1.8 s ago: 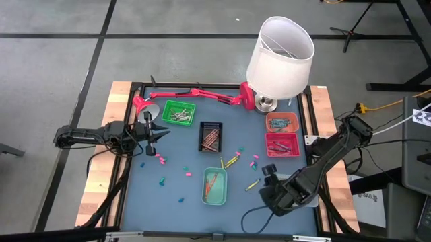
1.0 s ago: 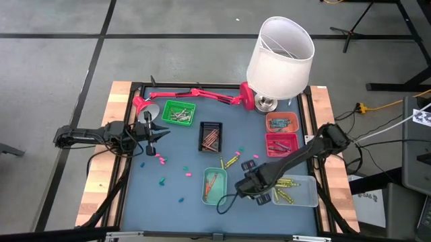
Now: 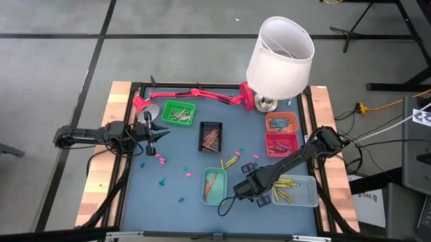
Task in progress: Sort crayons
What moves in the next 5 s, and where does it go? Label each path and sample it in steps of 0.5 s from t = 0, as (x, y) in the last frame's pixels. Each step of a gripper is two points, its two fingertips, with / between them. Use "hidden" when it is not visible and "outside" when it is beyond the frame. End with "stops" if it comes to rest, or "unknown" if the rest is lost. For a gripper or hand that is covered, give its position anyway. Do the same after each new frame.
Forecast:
robot's right gripper: (252, 186)/(252, 185) (252, 187)/(252, 187) (277, 185)/(277, 185) (287, 184)/(287, 183) (288, 186)/(288, 182) (290, 184)/(288, 177) (264, 172)/(262, 165) (244, 169)/(241, 163) (236, 164)/(234, 158) (234, 166)/(232, 161) (236, 168)/(233, 162)

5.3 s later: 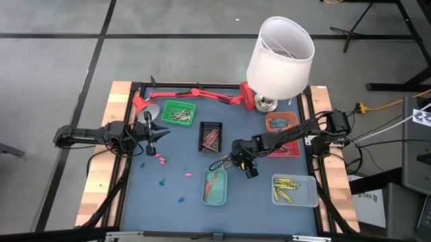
yellow crayon: (232, 164) (232, 165) (237, 165) (253, 170) (281, 184) hidden hidden hidden hidden hidden hidden
robot's right gripper: (238, 168)/(236, 162) (238, 167)/(237, 164) (240, 165)/(240, 164) (258, 168)/(257, 167) (275, 180)/(274, 179) (292, 184)/(292, 182) (294, 185)/(294, 183) (294, 186)/(293, 182) (295, 188)/(293, 180) (279, 181)/(277, 173) (255, 173)/(254, 164)

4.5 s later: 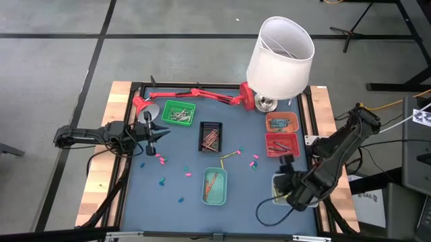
yellow crayon: (228, 155) (228, 155) (228, 155) (228, 155) (228, 155) (229, 155) (230, 155) (234, 154) (247, 162) (272, 178) (286, 183)
robot's right gripper: (279, 181)/(277, 173) (255, 173)/(254, 164) (241, 161)/(240, 154) (235, 155)/(234, 148) (233, 158)/(233, 151) (233, 157)/(233, 151) (233, 154)/(233, 154) (235, 153)/(235, 153) (250, 161)/(250, 160) (276, 178)/(276, 177) (294, 180)/(293, 179)

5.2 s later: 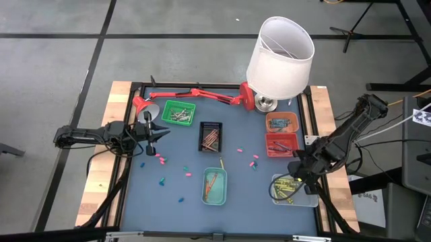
robot's right gripper: (295, 179)/(294, 179) (295, 181)/(294, 177) (279, 171)/(278, 167) (254, 152)/(253, 151) (249, 131)/(249, 130) (250, 132)/(250, 131) (247, 133)/(247, 132) (235, 138)/(236, 134) (226, 151)/(228, 146) (223, 157)/(226, 153) (220, 160)/(223, 156)

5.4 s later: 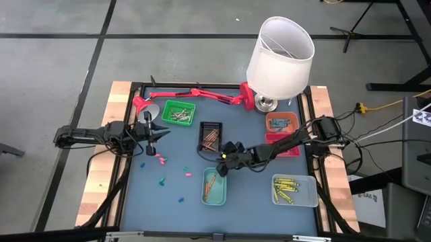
robot's right gripper: (217, 160)/(220, 156) (220, 160)/(224, 156) (220, 159)/(224, 156) (218, 161)/(222, 158) (219, 161)/(223, 158) (219, 163)/(222, 160) (220, 163)/(223, 160) (221, 162)/(222, 161) (224, 162)/(224, 161) (230, 167)/(231, 167) (250, 173)/(250, 172)

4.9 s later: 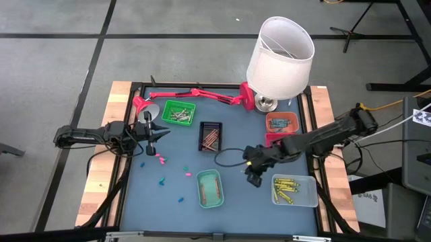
yellow crayon: (246, 174) (278, 185) (284, 190) (287, 194) stops
robot's right gripper: (245, 173)/(245, 172) (276, 181)/(276, 180) (288, 187)/(288, 185) (290, 187)/(290, 186) (289, 188)/(289, 184) (284, 181)/(284, 180) (276, 163)/(276, 163) (275, 144)/(275, 144) (281, 131)/(281, 131) (280, 132)/(280, 132) (272, 136)/(272, 136)

